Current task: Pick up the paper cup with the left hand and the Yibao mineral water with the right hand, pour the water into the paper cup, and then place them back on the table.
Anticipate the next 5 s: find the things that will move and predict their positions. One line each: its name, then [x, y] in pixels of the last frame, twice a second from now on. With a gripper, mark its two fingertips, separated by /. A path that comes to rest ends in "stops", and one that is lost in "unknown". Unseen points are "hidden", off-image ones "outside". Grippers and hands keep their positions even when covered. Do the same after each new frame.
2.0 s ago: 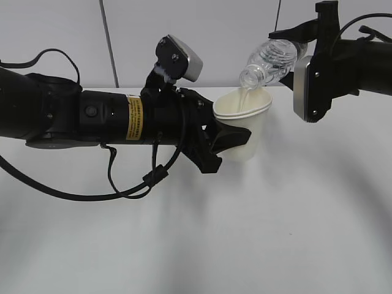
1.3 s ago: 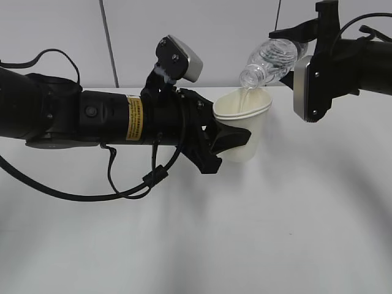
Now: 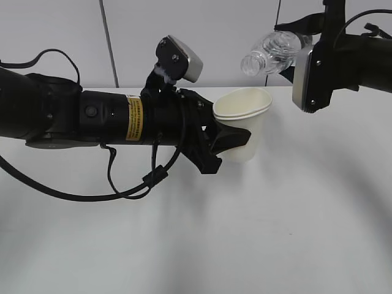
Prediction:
white paper cup: [242, 124] [241, 125] [235, 125] [225, 124] [204, 117] [172, 109] [137, 101] [121, 105] [128, 123] [132, 131] [135, 133]
clear water bottle with green label: [279, 50] [280, 46] [281, 38] [284, 37] stops
robot's left gripper: [234, 121]/[245, 135] [231, 123]/[242, 136] [228, 121]/[240, 134] [215, 123]/[227, 134] [200, 119]/[213, 129] [163, 104]/[176, 112] [128, 96]/[142, 101] [114, 101]/[128, 106] [126, 125]/[138, 130] [129, 129]/[141, 133] [133, 131]/[145, 136]
robot's right gripper: [276, 62]/[279, 29] [273, 62]/[281, 28] [271, 56]/[288, 26] [269, 52]/[290, 30] [269, 49]/[291, 32] stops

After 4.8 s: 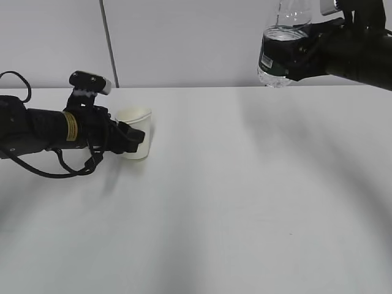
clear water bottle with green label: [284, 39] [284, 39] [284, 39] [284, 38] [283, 38] [283, 42] [279, 52] [271, 67] [264, 81] [260, 94] [256, 107]
robot's left gripper: [130, 131]/[142, 136] [134, 131]/[147, 137] [132, 132]/[151, 140] [129, 127]/[150, 136] [127, 119]/[149, 126] [126, 113]/[149, 120] [116, 94]/[140, 100] [106, 88]/[131, 95] [99, 86]/[125, 93] stops
robot's right gripper: [268, 47]/[291, 34] [268, 47]/[291, 35] [268, 47]/[291, 35] [268, 46]/[291, 34] [268, 45]/[290, 34] [268, 46]/[291, 38] [266, 53]/[288, 45] [260, 66]/[281, 57] [246, 104]/[264, 96] [244, 112]/[261, 102] [244, 118]/[261, 109]

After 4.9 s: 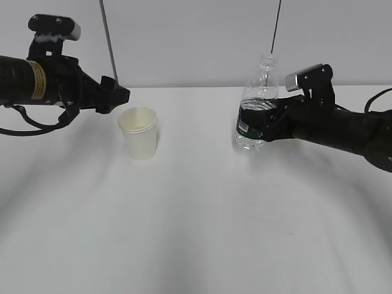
clear water bottle with green label: [257, 105] [256, 113] [255, 117] [255, 120] stops
robot's left gripper: [98, 87]/[124, 94] [98, 87]/[124, 94] [98, 87]/[124, 94] [98, 87]/[124, 94] [98, 87]/[124, 94] [98, 87]/[124, 94] [98, 86]/[124, 94] [98, 86]/[124, 93] [85, 70]/[113, 76] [22, 79]/[52, 78] outside/[18, 145]
robot's right gripper: [244, 115]/[261, 106] [243, 126]/[260, 117] [244, 127]/[260, 118] [241, 132]/[259, 122] [240, 132]/[260, 120] [244, 131]/[264, 119] [247, 126]/[267, 115] [253, 126]/[273, 113] [273, 123]/[295, 109] [286, 80]/[313, 68] [287, 66]/[315, 55]

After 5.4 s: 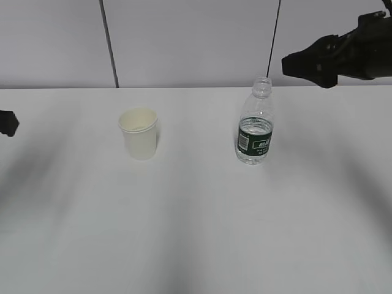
robot's right gripper: [285, 67]/[311, 57] [326, 41]/[354, 34] [342, 53]/[371, 47] [351, 86]/[384, 80] [352, 97]/[385, 90] [356, 95]/[389, 88] [357, 95]/[390, 87] [359, 100]/outside [358, 105]/outside [374, 99]/outside [374, 121]/outside

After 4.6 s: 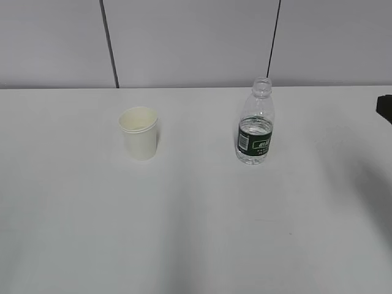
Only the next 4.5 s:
robot's right gripper: [379, 102]/outside [368, 132]/outside outside outside outside stops

